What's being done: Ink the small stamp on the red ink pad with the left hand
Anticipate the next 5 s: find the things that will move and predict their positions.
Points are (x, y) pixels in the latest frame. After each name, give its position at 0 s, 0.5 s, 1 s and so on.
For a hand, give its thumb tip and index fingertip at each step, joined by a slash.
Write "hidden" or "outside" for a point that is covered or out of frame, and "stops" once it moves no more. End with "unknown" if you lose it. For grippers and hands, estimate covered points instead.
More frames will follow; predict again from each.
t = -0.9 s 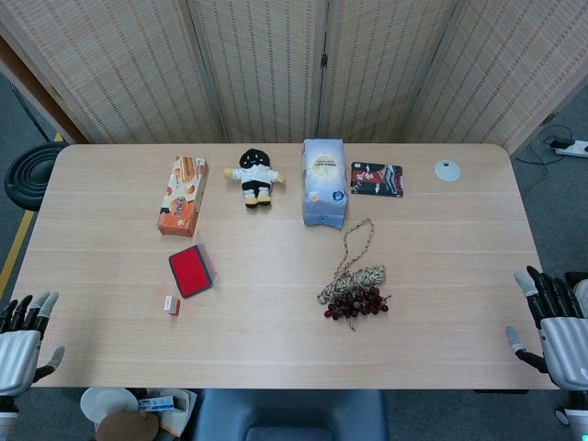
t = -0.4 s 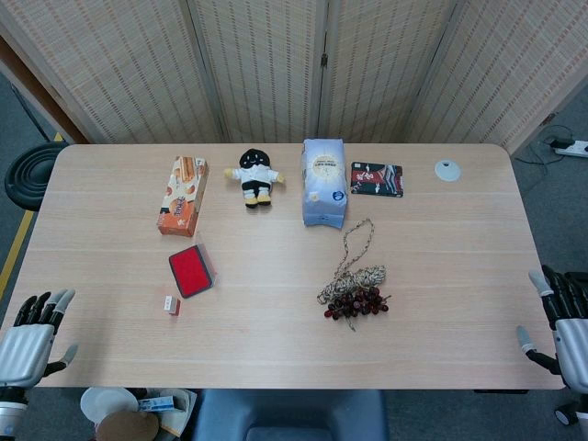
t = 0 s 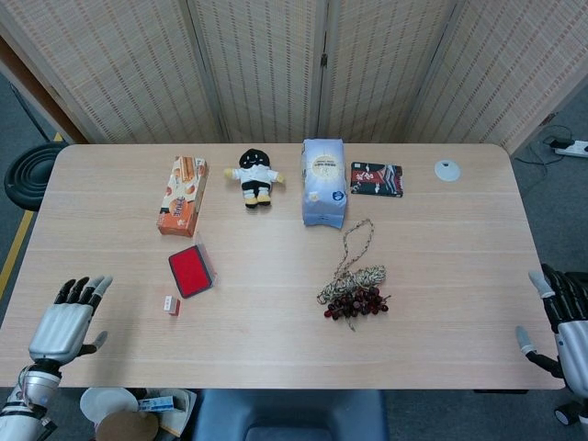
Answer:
small white and red stamp: (172, 306) (172, 306) (172, 306) (172, 306) (172, 306) (172, 306) (173, 307) (173, 307) (173, 303) (175, 292) (177, 283)
left robot hand: (105, 333)/(110, 277) (143, 311)/(151, 273) (147, 313)/(150, 275) (164, 314)/(164, 281) (166, 315)/(167, 283) (169, 315)/(171, 285) (169, 314)/(171, 288) (170, 314)/(171, 293) (170, 310)/(170, 292) (171, 300)/(173, 282) (178, 288)/(182, 270)
right robot hand: (518, 327)/(530, 272) (526, 321)/(538, 263) (517, 318)/(525, 261) (526, 321)/(532, 262) (526, 323)/(531, 264) (525, 325)/(530, 266) (525, 324)/(531, 265) (526, 323)/(531, 264) (526, 321)/(531, 263) (528, 318)/(535, 260) (535, 314)/(544, 256)

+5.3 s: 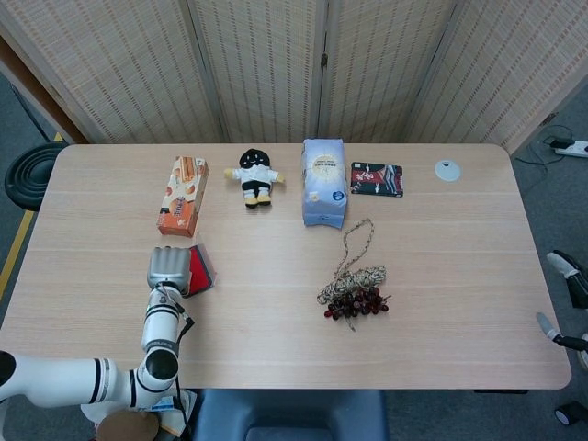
small white and red stamp: hidden hidden hidden hidden hidden (153, 289) (150, 292) (147, 296) (144, 300) stops
left robot hand: (184, 284)/(187, 266) (188, 282)/(191, 266) (190, 283)/(193, 268) (189, 285)/(193, 269) (184, 287)/(187, 271) (155, 295)/(157, 277) (146, 300)/(147, 282) (143, 303)/(144, 286) (144, 305)/(145, 286) (147, 302)/(148, 274) (133, 306)/(131, 262)
right robot hand: (538, 313)/(548, 255) (542, 314)/(553, 255) (542, 316)/(553, 256) (541, 316)/(551, 256) (540, 315)/(550, 256) (534, 317)/(542, 259) (527, 319)/(535, 261) (522, 320)/(528, 262) stops

